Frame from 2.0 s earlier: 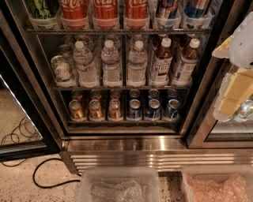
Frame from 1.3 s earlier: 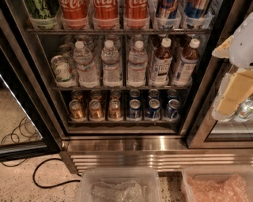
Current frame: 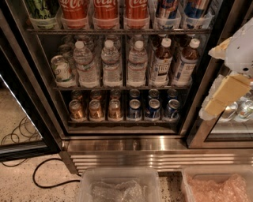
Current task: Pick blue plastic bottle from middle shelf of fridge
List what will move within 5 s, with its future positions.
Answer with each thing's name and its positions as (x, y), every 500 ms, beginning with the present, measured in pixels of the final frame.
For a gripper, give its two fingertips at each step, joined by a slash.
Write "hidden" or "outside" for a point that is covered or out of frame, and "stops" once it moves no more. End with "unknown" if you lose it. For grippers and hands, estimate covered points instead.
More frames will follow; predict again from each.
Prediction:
yellow two-finger gripper: (202, 118)/(210, 53) (172, 116)/(187, 62) (155, 115)/(174, 69) (144, 116)/(167, 76) (138, 114)/(164, 77) (133, 109)/(162, 76) (132, 114)/(162, 79) (133, 122)/(163, 86) (135, 121)/(166, 88) (137, 119)/(170, 89) (137, 119)/(170, 90)

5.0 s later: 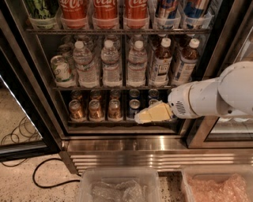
yellow two-finger gripper: (137, 119)/(170, 90) (133, 115)/(170, 91) (137, 106)/(178, 87) (149, 96)/(192, 84) (157, 89)/(197, 82) (148, 89)/(192, 80) (135, 91)/(180, 81) (128, 92)/(172, 78) (130, 88)/(173, 72) (132, 84)/(175, 67) (132, 83)/(176, 67)

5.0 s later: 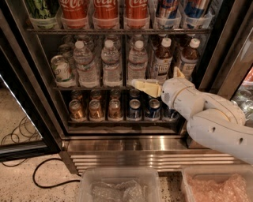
yellow two-finger gripper: (132, 83)/(176, 67) (140, 78)/(168, 70) (142, 77)/(164, 70) (140, 77)/(169, 69) (143, 75)/(170, 67) (145, 74)/(171, 67) (147, 71)/(173, 65) (149, 69)/(174, 64) (149, 68)/(175, 63) (151, 66)/(174, 63) (151, 66)/(174, 63)

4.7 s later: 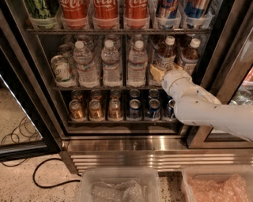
blue-labelled plastic tea bottle: (164, 59) (164, 59) (164, 59) (164, 59) (164, 58) (166, 55) (169, 50) (170, 47) (169, 46) (166, 46) (164, 47)
yellow two-finger gripper: (151, 66)/(174, 63) (151, 66)/(174, 63) (150, 65)/(174, 63) (150, 64)/(174, 62) (150, 63)/(174, 61) (151, 60)/(176, 59) (152, 54)/(179, 53) (153, 51)/(181, 51) (152, 51)/(180, 51) (149, 51)/(177, 51) (147, 52)/(176, 51)

